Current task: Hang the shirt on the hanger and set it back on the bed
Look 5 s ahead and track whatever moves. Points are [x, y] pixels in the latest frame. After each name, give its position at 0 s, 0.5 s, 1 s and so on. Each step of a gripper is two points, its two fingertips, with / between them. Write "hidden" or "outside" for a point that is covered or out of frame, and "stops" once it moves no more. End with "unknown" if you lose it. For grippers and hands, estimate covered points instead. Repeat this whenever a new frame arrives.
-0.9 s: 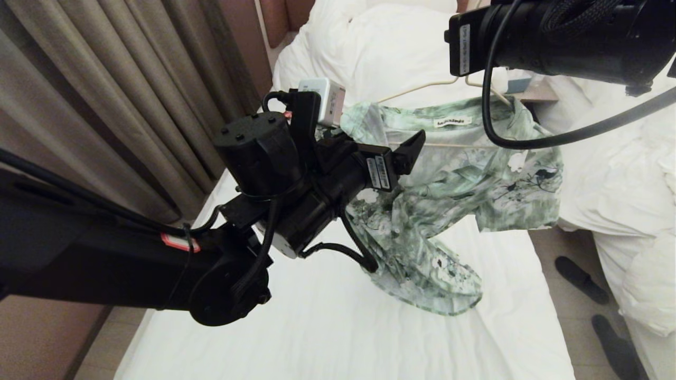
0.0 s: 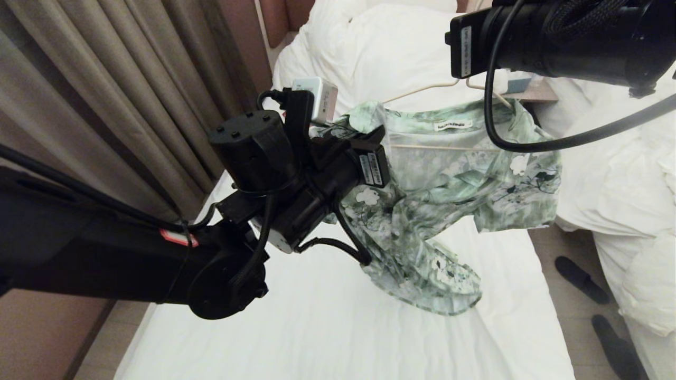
green floral shirt: [435, 193] [439, 194] [443, 181] [452, 189] [455, 211] [452, 236] [449, 262] stops
thin cream hanger: [454, 113] [461, 120] [467, 112] [464, 110] [461, 112] [458, 116] [456, 120] [477, 126] [494, 181] [494, 253] [485, 275]
robot's left gripper: [383, 133]/[384, 133] [351, 114]/[352, 114] [323, 110]/[324, 110] [363, 135]/[363, 135] [396, 172]/[397, 172] [388, 189]/[389, 189] [388, 192]/[389, 192] [374, 185]/[399, 192] [363, 174]/[364, 174] [336, 166]/[337, 166] [330, 158]/[331, 159]
robot's right gripper: [450, 38]/[454, 37] [474, 51]/[478, 50] [502, 45]/[506, 43] [491, 34]/[495, 34] [458, 47]/[462, 46] [458, 54]/[461, 54] [458, 66]/[462, 65] [486, 69]/[489, 69] [497, 130]/[500, 129] [491, 200]/[494, 200] [471, 241]/[493, 240]

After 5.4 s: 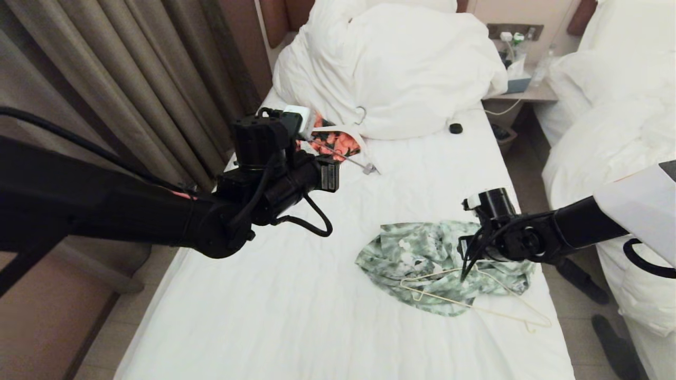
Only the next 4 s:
robot's left gripper: [331, 159]/[332, 160] [281, 171]/[282, 171] [108, 170]/[110, 170] outside outside outside outside outside outside
robot's right gripper: [463, 250]/[495, 247] [488, 266]/[489, 266] [583, 256]/[584, 256] outside outside outside outside stops

